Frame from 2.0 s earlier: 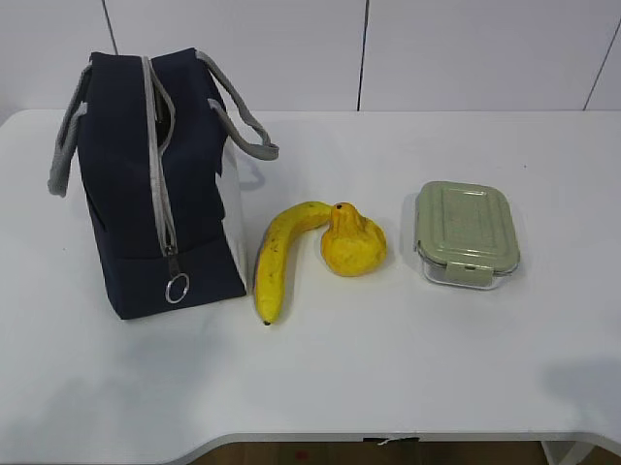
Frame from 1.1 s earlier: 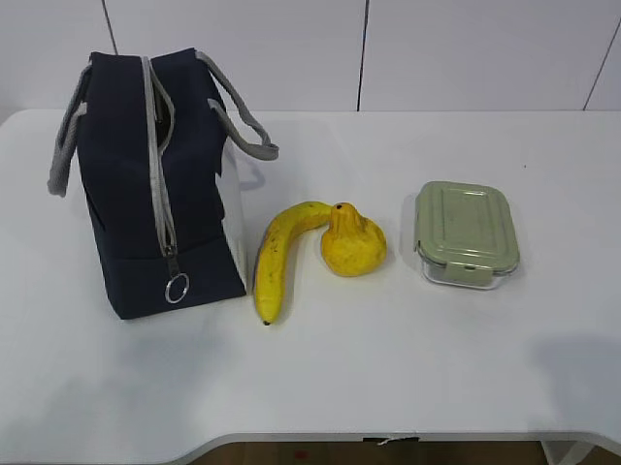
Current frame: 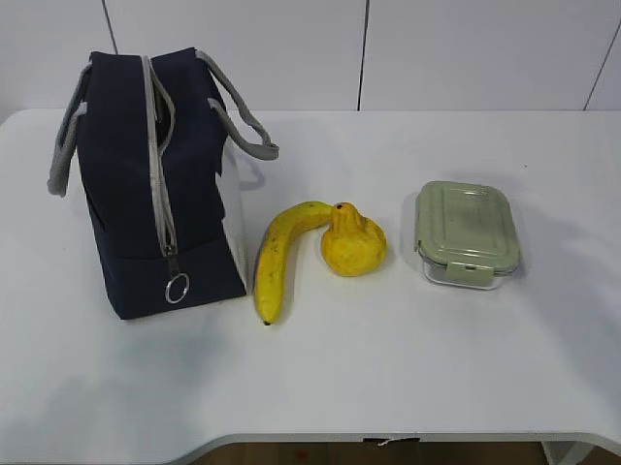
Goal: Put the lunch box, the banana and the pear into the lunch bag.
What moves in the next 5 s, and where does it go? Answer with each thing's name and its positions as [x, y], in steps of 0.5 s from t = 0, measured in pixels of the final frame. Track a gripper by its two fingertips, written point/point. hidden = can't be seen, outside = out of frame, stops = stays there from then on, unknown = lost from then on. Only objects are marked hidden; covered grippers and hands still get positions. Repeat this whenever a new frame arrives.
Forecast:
robot's right gripper: outside [584, 155]/outside [531, 173]/[578, 181] [528, 161]/[566, 180] [527, 170]/[557, 192] [508, 206]/[536, 227] [501, 209]/[525, 231] [492, 216]/[514, 238] [484, 218]/[503, 242] [483, 220]/[498, 240] [482, 218]/[495, 238]

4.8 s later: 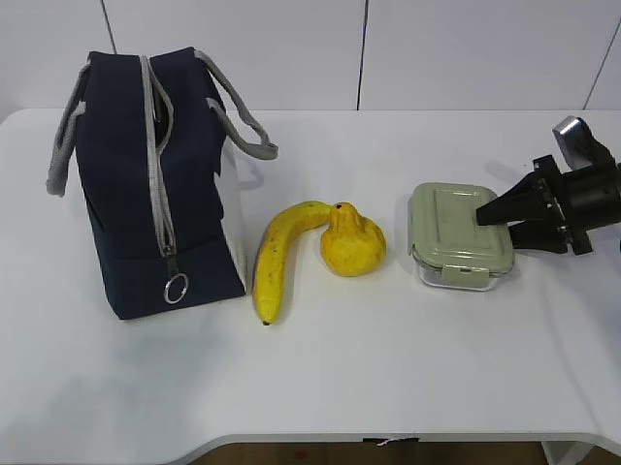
navy lunch bag: [161, 184] [161, 184] [161, 184] [161, 184] [161, 184] [161, 184] [161, 184] [160, 184] [149, 179] [134, 173] [126, 168]
green-lidded lunch box: [461, 235] [464, 224] [467, 212] [469, 201] [471, 197] [471, 197] [472, 198] [472, 198] [473, 176] [476, 150] [456, 127]
robot's left gripper: outside outside outside outside outside [3, 73]/[40, 43] [81, 89]/[116, 61] [86, 107]/[121, 83] [102, 101]/[107, 97] [101, 86]/[101, 86] [97, 73]/[98, 73]
robot's right gripper: [483, 220]/[497, 240] [481, 217]/[494, 236] [483, 210]/[497, 230] [492, 182]/[506, 204] [494, 179]/[508, 201] [494, 179]/[508, 201] [494, 179]/[508, 201] [494, 179]/[508, 201] [494, 179]/[508, 201] [495, 171]/[509, 195] [492, 90]/[506, 118]

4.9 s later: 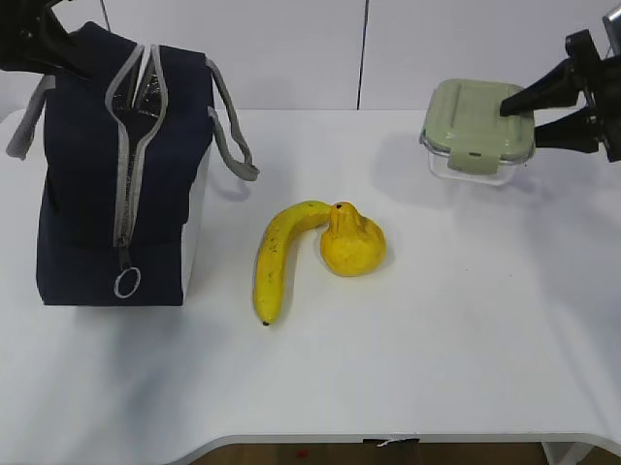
navy lunch bag: [123, 169] [134, 166] [144, 163] [154, 159] [164, 152] [171, 149] [158, 147] [181, 149] [213, 160] [202, 156] [165, 156]
green-lidded lunch box: [477, 130] [387, 116] [296, 102] [228, 95] [224, 110] [202, 118] hidden hidden [223, 201] [207, 195] hidden
yellow banana: [279, 254] [280, 254] [280, 254] [280, 255] [280, 255] [281, 255] [281, 256] [282, 255] [291, 256] stops
robot's left gripper: [89, 72]/[89, 72] [104, 74]/[105, 74] [125, 52]/[126, 52] [148, 45]/[148, 44] [186, 29]/[187, 29] [190, 22]/[190, 22] [189, 17]/[189, 17] [189, 17]/[189, 17] [187, 28]/[187, 27] [154, 36]/[154, 36] [113, 55]/[113, 55]
robot's right gripper: [503, 111]/[517, 138] [400, 23]/[416, 55] outside/[315, 30] [259, 71]/[283, 100] [239, 88]/[264, 112] [203, 89]/[229, 109] [174, 89]/[202, 107] [171, 113]/[201, 131] [167, 109]/[196, 128] [177, 98]/[205, 115] [255, 8]/[290, 14]

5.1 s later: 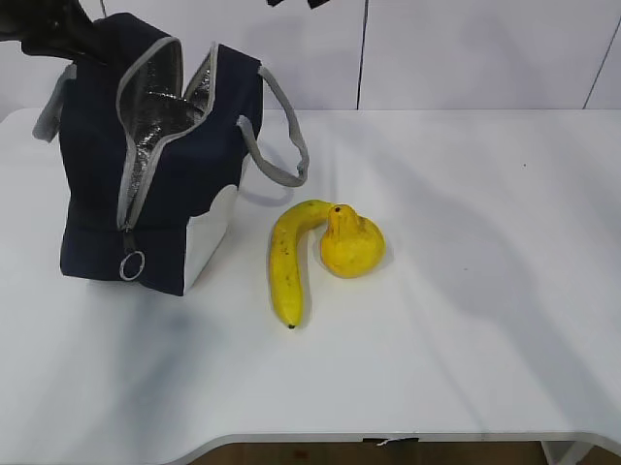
robot's right gripper: outside/[314, 1] [335, 81]/[371, 78] [347, 160]/[385, 154] [317, 156]/[360, 157] [282, 184]/[331, 180] [286, 183]/[337, 179] [293, 140]/[351, 141] [363, 234]/[423, 228] [304, 265]/[359, 259] [273, 277]/[324, 276] [256, 273]/[303, 271]

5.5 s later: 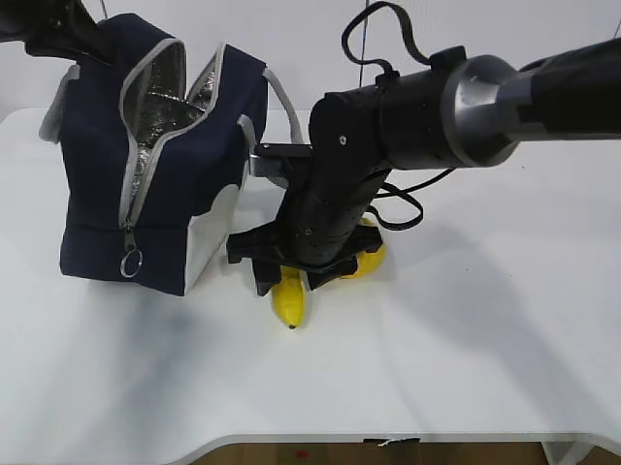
yellow banana: [290, 255] [290, 255] [288, 250] [289, 240] [286, 202] [285, 175] [281, 216] [251, 242] [280, 250] [251, 204] [198, 139]
robot's left gripper: [113, 58]/[113, 58] [113, 58]/[113, 58] [113, 58]/[113, 58] [113, 58]/[113, 58] [113, 58]/[113, 58] [114, 58]/[114, 57] [118, 55]/[118, 55] [118, 54]/[118, 54] [117, 52]/[118, 52] [119, 51]/[119, 50] [126, 46]/[126, 46]
robot's right gripper: [263, 285]/[308, 281] [258, 283]/[302, 280] [266, 286]/[294, 284] [267, 270]/[296, 266] [266, 228]/[295, 222] [282, 166]/[312, 158] [267, 230]/[295, 220] [243, 263]/[272, 255] [273, 284]/[305, 274] [261, 200]/[295, 193] [197, 151]/[230, 148]

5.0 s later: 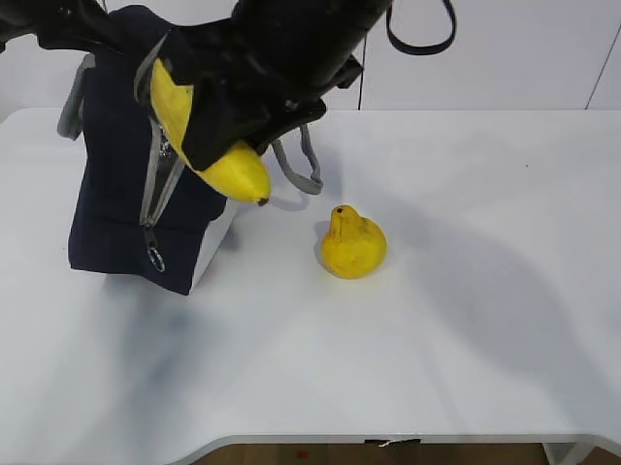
yellow banana: [200, 139] [187, 136] [178, 129] [170, 132] [175, 148] [178, 157] stops
robot's right gripper: [200, 153]/[233, 149] [179, 141]/[209, 140] [168, 140]/[198, 143] [151, 140]/[181, 146] [149, 147]/[179, 152] [132, 144]/[185, 151] [168, 52]/[224, 49] [250, 100]/[303, 86] [333, 188]/[379, 160] [333, 221]/[373, 192] [323, 229]/[359, 200]

